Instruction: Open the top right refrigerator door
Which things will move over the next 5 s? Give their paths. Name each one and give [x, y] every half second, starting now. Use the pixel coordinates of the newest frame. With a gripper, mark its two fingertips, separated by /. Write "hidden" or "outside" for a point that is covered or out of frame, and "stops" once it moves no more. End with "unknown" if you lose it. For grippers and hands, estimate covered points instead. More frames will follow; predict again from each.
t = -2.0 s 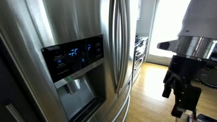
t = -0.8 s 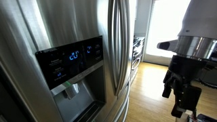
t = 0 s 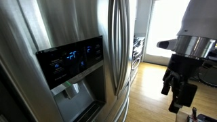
gripper: [164, 95]/[172, 112] [156, 69]/[160, 77] [152, 61]/[156, 67] [150, 62]/[154, 67] [141, 62]/[146, 66] [134, 62]/[141, 65] [130, 61]/[137, 64] [127, 60]/[134, 63] [124, 60]/[131, 63] [124, 61]/[127, 62] [121, 61]/[127, 64]

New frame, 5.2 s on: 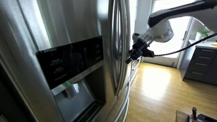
stainless steel refrigerator door: [127, 42] [127, 42] [127, 42] [131, 43] [138, 43] [142, 44] [145, 44] [149, 44] [151, 44] [151, 44] [150, 44]
gripper: [121, 62]/[127, 64] [121, 62]/[123, 63] [122, 62]/[123, 63] [127, 62]/[129, 63] [142, 63]/[145, 63] [148, 62]/[152, 63] [156, 60]/[166, 61] [162, 58]/[175, 59] [167, 56]/[179, 58] [167, 52]/[177, 55] [175, 44]/[185, 47]

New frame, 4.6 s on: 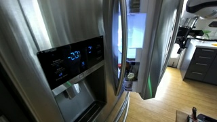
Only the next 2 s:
stainless steel refrigerator door: [151, 44] [149, 44] [148, 44] [146, 44] [144, 44]
gripper: [168, 51]/[178, 54] [177, 42]/[187, 45] [185, 33]/[191, 36] [189, 31]/[192, 33] [189, 31]/[192, 32]

